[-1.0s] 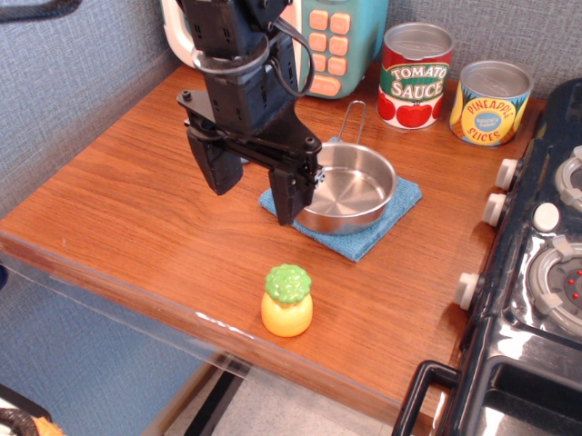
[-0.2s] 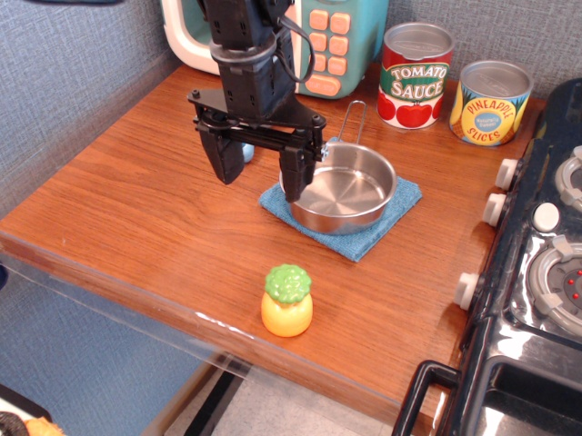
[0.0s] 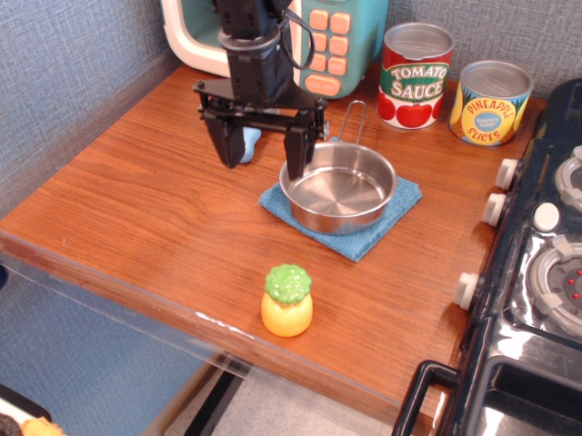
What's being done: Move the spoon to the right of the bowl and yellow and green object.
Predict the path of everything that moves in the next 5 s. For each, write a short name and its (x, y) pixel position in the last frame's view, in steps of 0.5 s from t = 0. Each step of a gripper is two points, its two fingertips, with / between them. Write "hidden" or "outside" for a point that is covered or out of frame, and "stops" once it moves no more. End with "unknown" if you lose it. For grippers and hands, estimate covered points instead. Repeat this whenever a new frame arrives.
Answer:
blue-handled gray spoon: (253, 131) (253, 131) (253, 131) (253, 131) (255, 132) (293, 132) (331, 132) (371, 211) (410, 291) (391, 294) (394, 299)
black robot gripper: (231, 166)/(295, 178) (225, 141)/(287, 147) (220, 142)/(278, 148) (221, 156)/(274, 163) (232, 165)/(264, 169) (260, 175)/(295, 183) (288, 184)/(326, 197) (329, 263)/(370, 278) (369, 342)/(414, 359) (347, 343)/(394, 362) (338, 340)/(407, 372)

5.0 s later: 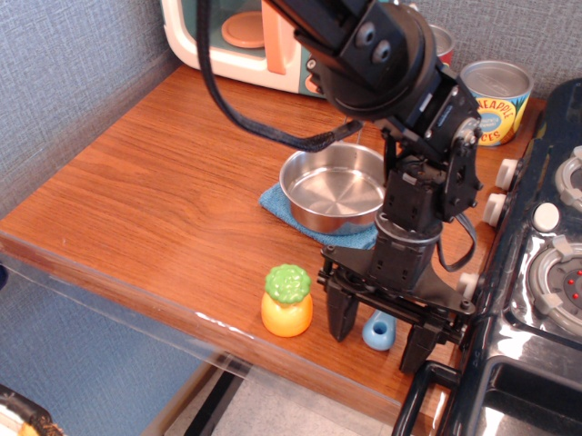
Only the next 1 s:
black robot gripper: (338, 340)/(407, 372) (324, 292)/(404, 325) (307, 237)/(393, 269)

